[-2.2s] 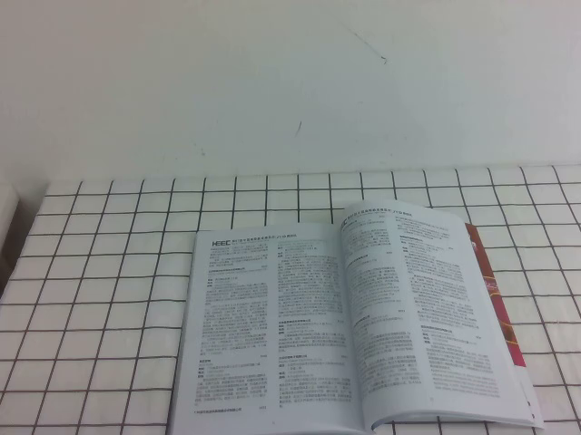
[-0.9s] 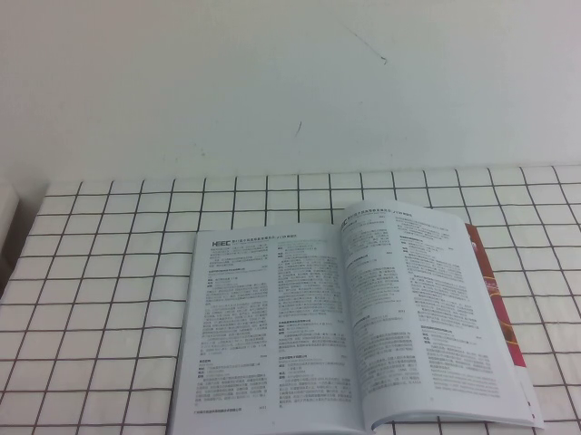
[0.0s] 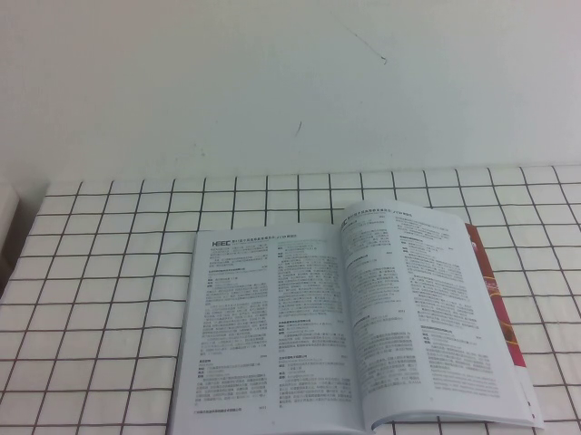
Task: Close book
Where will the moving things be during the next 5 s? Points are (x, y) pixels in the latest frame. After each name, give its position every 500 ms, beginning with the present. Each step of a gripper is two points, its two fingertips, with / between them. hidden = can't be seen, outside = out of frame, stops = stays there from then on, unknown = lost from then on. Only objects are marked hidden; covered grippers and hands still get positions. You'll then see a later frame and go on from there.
white HEEC catalogue book: (352, 326) (352, 326) (352, 326) (352, 326) (352, 326) (353, 327) (355, 329) (358, 327) (362, 326) stops
left gripper: outside outside outside outside outside (127, 311)/(126, 328) (139, 303)/(139, 319) (166, 305)/(165, 326) (193, 308)/(191, 333) (206, 308)/(201, 335) (204, 306)/(195, 330)
right gripper: outside outside outside outside outside (382, 296)/(410, 321) (369, 325)/(382, 335) (372, 329)/(384, 339) (374, 333)/(387, 342) stops

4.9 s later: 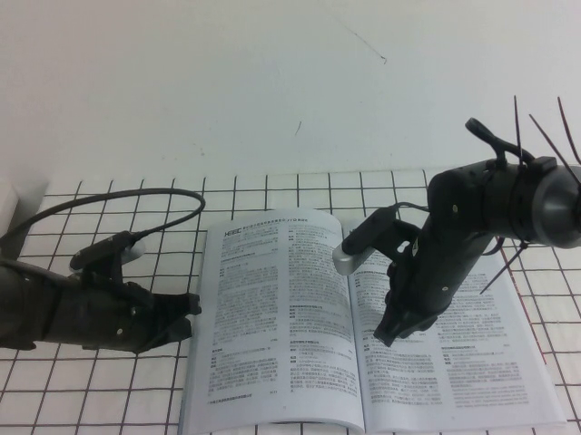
white HEEC catalogue book: (362, 326) (371, 324) (396, 312) (436, 312) (455, 320) (457, 325) stops
left gripper: (199, 305)/(191, 331) (224, 306)/(212, 328) (291, 259)/(288, 272) (329, 207)/(329, 222) (244, 169)/(242, 189) outside outside (35, 372)/(35, 387) (29, 393)/(29, 407) outside outside
right gripper: (376, 335)/(389, 344) (376, 335)/(389, 344) (378, 325)/(390, 334) (456, 198)/(470, 214) outside outside outside outside outside outside outside

